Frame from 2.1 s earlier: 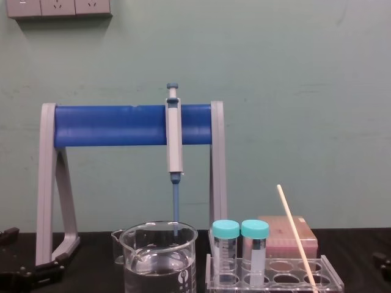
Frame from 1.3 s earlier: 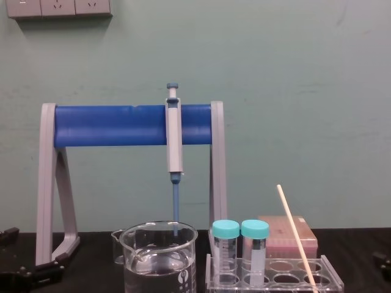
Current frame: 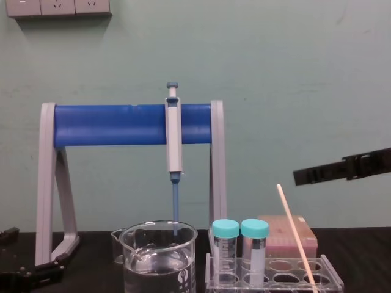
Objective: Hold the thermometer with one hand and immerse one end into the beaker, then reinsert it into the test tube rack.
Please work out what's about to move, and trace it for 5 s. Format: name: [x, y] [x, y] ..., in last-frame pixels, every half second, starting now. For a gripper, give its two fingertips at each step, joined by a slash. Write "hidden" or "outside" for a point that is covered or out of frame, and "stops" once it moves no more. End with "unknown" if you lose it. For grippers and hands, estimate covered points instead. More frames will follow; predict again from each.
thin wooden stick (thermometer): [305, 261] [305, 261] [305, 261] [305, 261] [305, 261] [305, 260] [305, 260] [304, 248] [307, 217] [315, 148] [269, 81]
right gripper: [296, 178]/[315, 173] [278, 196]/[293, 190] [270, 206]/[287, 199] [268, 210]/[285, 203] [273, 209]/[285, 204] [279, 208]/[285, 205] [283, 207]/[286, 205] [286, 195]/[288, 193] [296, 161]/[299, 160] [313, 94]/[316, 93] [273, 21]/[276, 22]

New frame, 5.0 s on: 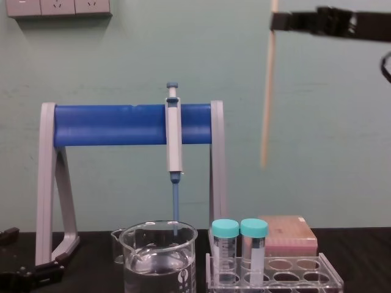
thin wooden stick (thermometer): [269, 81] [212, 71] [182, 92] [168, 131] [158, 162] [153, 178] [151, 191] [150, 195] [151, 199] stops
right gripper: [273, 21]/[276, 22] [214, 11]/[217, 13] [181, 31]/[184, 32] [165, 76]/[168, 76] [153, 108]/[157, 108] [148, 123]/[151, 123] [144, 136]/[147, 136] [143, 139]/[146, 139] [144, 143]/[147, 142] stops

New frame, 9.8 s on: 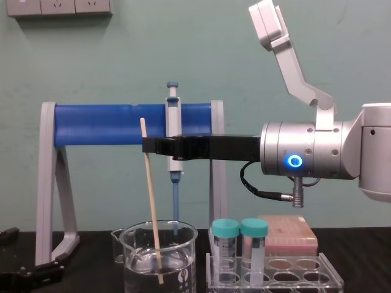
thin wooden stick (thermometer): [152, 201] [153, 190] [161, 138] [201, 104] [290, 117] [317, 153] [323, 181] [315, 195] [309, 211] [308, 227] [305, 239]
right gripper: [144, 145]/[147, 145] [146, 135]/[149, 134] [158, 83]/[161, 82] [198, 46]/[202, 45] [286, 57]/[290, 56] [315, 95]/[318, 95] [322, 124]/[325, 123] [312, 139]/[315, 138] [305, 155]/[308, 154] [302, 171]/[305, 170] [299, 184]/[302, 183]

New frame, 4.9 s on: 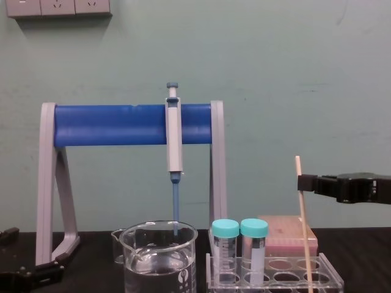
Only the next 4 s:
thin wooden stick (thermometer): [305, 238] [305, 244] [306, 244] [310, 254] [312, 261] stops
right gripper: [299, 183]/[302, 182] [298, 189]/[301, 188] [295, 190]/[303, 188] [290, 191]/[305, 186] [285, 190]/[308, 184] [309, 159]/[323, 156] [331, 142]/[335, 141] [327, 168]/[332, 168] [329, 166]/[334, 166]

